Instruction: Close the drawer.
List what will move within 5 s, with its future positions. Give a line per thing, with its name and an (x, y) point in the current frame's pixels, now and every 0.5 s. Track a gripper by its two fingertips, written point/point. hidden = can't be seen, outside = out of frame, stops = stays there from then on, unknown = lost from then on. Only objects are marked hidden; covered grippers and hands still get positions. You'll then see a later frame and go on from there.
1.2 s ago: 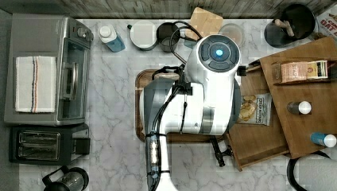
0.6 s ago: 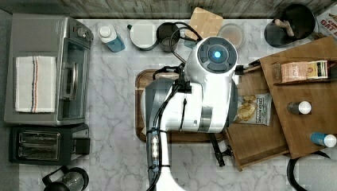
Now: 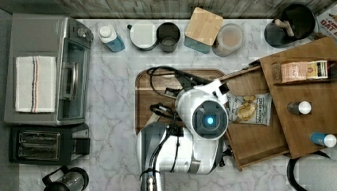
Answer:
wooden drawer with black handle: (252, 114) (252, 114) (252, 114) (252, 114) (256, 113) (262, 111) (270, 108) (281, 104) (293, 100) (299, 98) (300, 98)
grey bag of potato chips: (249, 109) (249, 109) (249, 109) (249, 109) (253, 108) (258, 106) (266, 103) hidden hidden hidden hidden
gripper: (184, 95)/(179, 94) (179, 115)/(175, 115) (184, 123)/(179, 124) (187, 131)/(183, 133) (203, 136)/(200, 137) (217, 129)/(213, 131) (223, 118)/(219, 120) (234, 110)/(230, 112) (249, 103)/(246, 105) (255, 100)/(252, 102) (255, 100)/(251, 102)

